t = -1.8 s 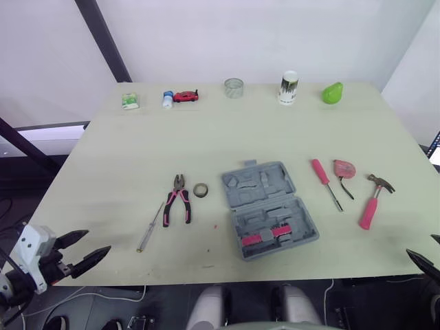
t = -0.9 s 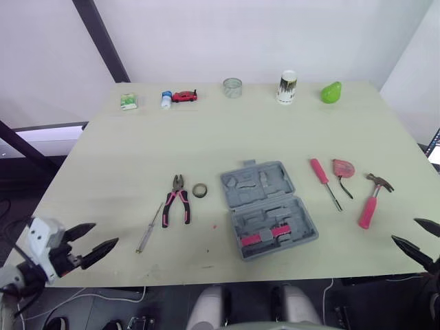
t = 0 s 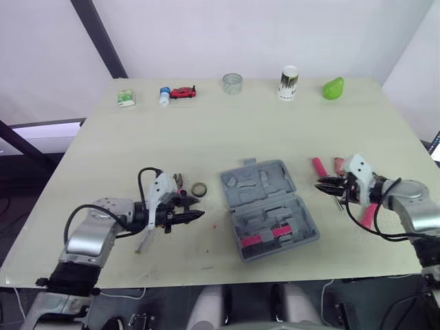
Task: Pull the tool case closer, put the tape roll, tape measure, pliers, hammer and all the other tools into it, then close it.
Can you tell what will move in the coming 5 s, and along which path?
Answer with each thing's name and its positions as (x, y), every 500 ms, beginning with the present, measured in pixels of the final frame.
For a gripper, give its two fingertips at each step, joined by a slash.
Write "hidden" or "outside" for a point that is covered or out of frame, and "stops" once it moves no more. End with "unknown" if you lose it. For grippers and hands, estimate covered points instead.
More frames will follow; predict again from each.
grey tool case: (269, 210) (268, 209) (267, 209) (265, 208) (266, 212) (265, 219) (254, 237) (247, 250) (247, 253) (248, 251) (248, 247)
left gripper: (200, 200)/(205, 212) (210, 203)/(214, 212) (220, 206)/(223, 212) (230, 209)/(232, 211) (231, 211)/(232, 213) (230, 215)/(231, 217) (218, 229)/(218, 232) (209, 242)/(210, 244) (208, 246)/(209, 248) (209, 244)/(209, 246) (209, 240)/(210, 243)
right gripper: (317, 179)/(314, 186) (308, 184)/(306, 188) (300, 188)/(299, 191) (291, 192)/(291, 194) (293, 199)/(293, 202) (294, 210)/(294, 212) (287, 229)/(287, 231) (282, 240)/(281, 242) (280, 242)/(280, 244) (280, 239)/(280, 241) (280, 237)/(280, 239)

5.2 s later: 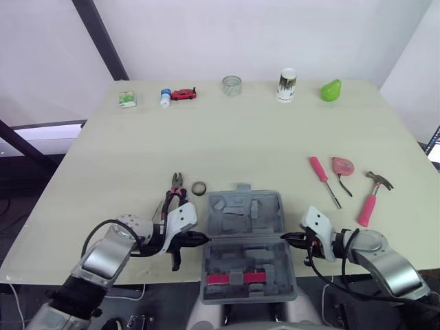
left gripper: (210, 239)/(210, 241) (211, 236)/(212, 238) (210, 239)/(210, 241) (210, 239)/(210, 241) (212, 240)/(212, 242) (212, 241)/(212, 243) (206, 243)/(207, 245) (184, 227)/(185, 229) (157, 223)/(165, 229) (130, 219)/(146, 229) (103, 215)/(126, 229)
right gripper: (280, 236)/(280, 238) (280, 235)/(280, 237) (279, 235)/(278, 237) (280, 235)/(280, 237) (283, 235)/(282, 237) (283, 237)/(282, 239) (294, 232)/(293, 235) (324, 217)/(323, 219) (355, 214)/(347, 221) (386, 212)/(370, 223) (417, 209)/(393, 224)

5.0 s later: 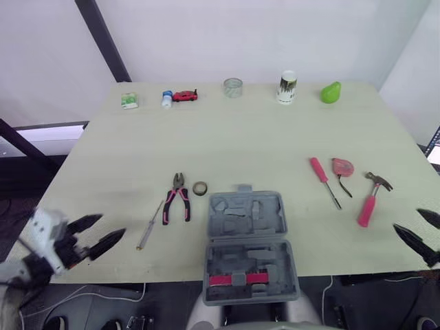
black tape roll: (200, 190) (200, 190) (200, 190) (200, 190) (200, 190) (200, 190) (202, 188) (207, 188) (217, 193) (225, 198) (221, 202)
left gripper: (103, 215)/(126, 229) (171, 187)/(186, 205) (189, 185)/(197, 206) (197, 179)/(199, 205) (203, 177)/(198, 202) (204, 178)/(199, 201) (205, 180)/(200, 197) (209, 182)/(205, 196) (221, 187)/(218, 201) (229, 193)/(226, 207) (225, 197)/(222, 210)
right gripper: (417, 209)/(393, 224) (365, 186)/(350, 212) (355, 186)/(345, 217) (351, 187)/(343, 222) (346, 187)/(337, 221) (342, 184)/(333, 220) (340, 177)/(330, 212) (338, 177)/(329, 212) (335, 182)/(330, 219) (334, 187)/(332, 224) (339, 188)/(336, 225)

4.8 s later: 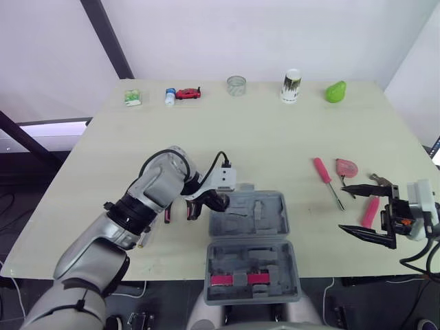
left gripper: (225, 197)/(223, 210) (225, 197)/(222, 210) (225, 197)/(222, 210) (225, 197)/(222, 210) (226, 197)/(223, 210) (226, 197)/(223, 210) (226, 195)/(224, 208) (229, 192)/(228, 203) (231, 188)/(232, 198) (231, 192)/(231, 201) (230, 195)/(230, 205)
right gripper: (340, 188)/(338, 225) (338, 186)/(334, 223) (338, 188)/(335, 225) (340, 189)/(336, 225) (342, 190)/(337, 226) (342, 190)/(337, 226) (340, 189)/(335, 226) (337, 189)/(330, 224) (333, 188)/(324, 222) (326, 185)/(316, 220) (322, 184)/(311, 218)

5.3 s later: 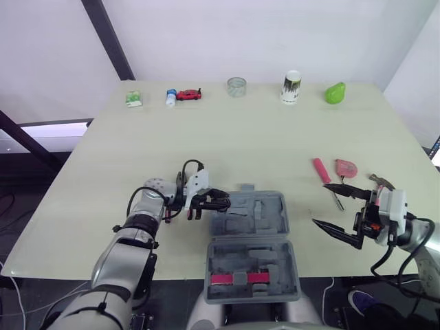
pink tape measure: (344, 168) (344, 168) (344, 168) (344, 168) (344, 168) (344, 168) (344, 168) (343, 168) (340, 167) (340, 171) (338, 189)
left gripper: (230, 195)/(230, 205) (179, 177)/(183, 184) (107, 218)/(131, 228) (80, 249)/(107, 255) (139, 208)/(158, 224) (192, 174)/(203, 201) (215, 172)/(222, 207) (219, 171)/(224, 207) (218, 168)/(225, 203) (222, 170)/(228, 206) (226, 173)/(230, 210)
right gripper: (322, 186)/(311, 219) (373, 184)/(350, 203) (419, 217)/(393, 229) (439, 236)/(414, 248) (405, 199)/(379, 208) (373, 169)/(348, 176) (356, 170)/(334, 175) (350, 172)/(330, 176) (346, 172)/(334, 175) (345, 178)/(335, 181) (342, 195)/(333, 198)

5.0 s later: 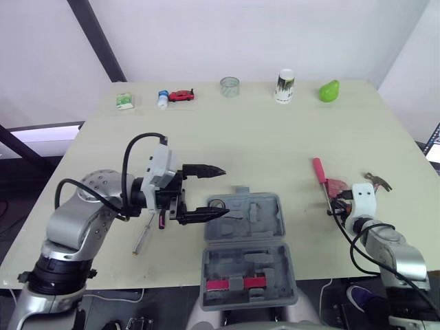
pink tape measure: (338, 189) (336, 220) (333, 232) (333, 232) (333, 232) (333, 232) (332, 230) (321, 218) (295, 202) (277, 201) (272, 208)
left gripper: (226, 173)/(230, 210) (234, 178)/(235, 219) (237, 182)/(236, 224) (234, 186)/(232, 229) (231, 190)/(227, 233) (228, 194)/(223, 239) (223, 198)/(216, 245) (208, 199)/(201, 245) (182, 194)/(179, 236) (172, 190)/(171, 230) (173, 188)/(173, 228)
right gripper: (342, 195)/(333, 198) (343, 228)/(332, 233) (342, 240)/(328, 246) (340, 233)/(331, 247) (339, 225)/(333, 249) (337, 219)/(335, 249) (333, 219)/(330, 245) (321, 207)/(319, 232) (295, 192)/(293, 215) (277, 193)/(276, 212) (272, 200)/(269, 218)

